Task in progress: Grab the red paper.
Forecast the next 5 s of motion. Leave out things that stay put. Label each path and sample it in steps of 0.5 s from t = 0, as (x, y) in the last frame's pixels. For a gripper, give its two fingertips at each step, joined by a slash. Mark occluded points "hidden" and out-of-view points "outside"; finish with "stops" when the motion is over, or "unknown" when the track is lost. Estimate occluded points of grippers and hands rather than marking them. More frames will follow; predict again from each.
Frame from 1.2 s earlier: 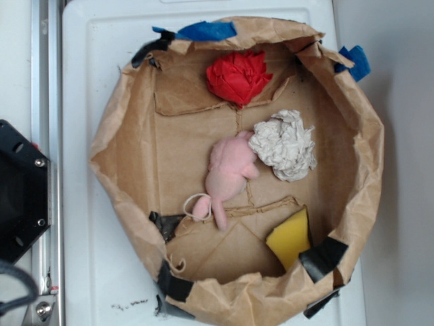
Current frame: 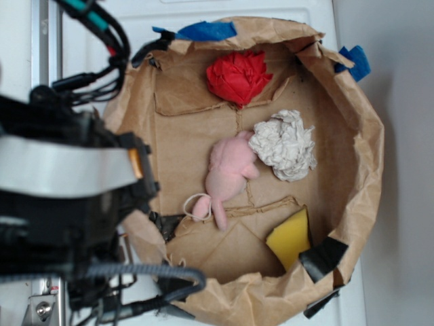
black robot gripper: (102, 160)/(108, 234) (134, 147)/(168, 218) (140, 145)/(180, 215) (194, 127)/(232, 192) (218, 106)/(255, 163) (227, 95)/(261, 148) (236, 88)/(269, 137) (243, 84)/(274, 131) (245, 75)/(276, 122) (238, 67)/(271, 111) (229, 64)/(268, 104)

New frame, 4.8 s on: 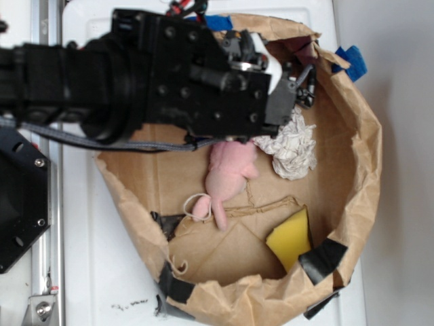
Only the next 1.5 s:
black robot gripper: (232, 67)/(268, 107) (225, 62)/(266, 100) (221, 63)/(261, 95) (222, 67)/(251, 94)

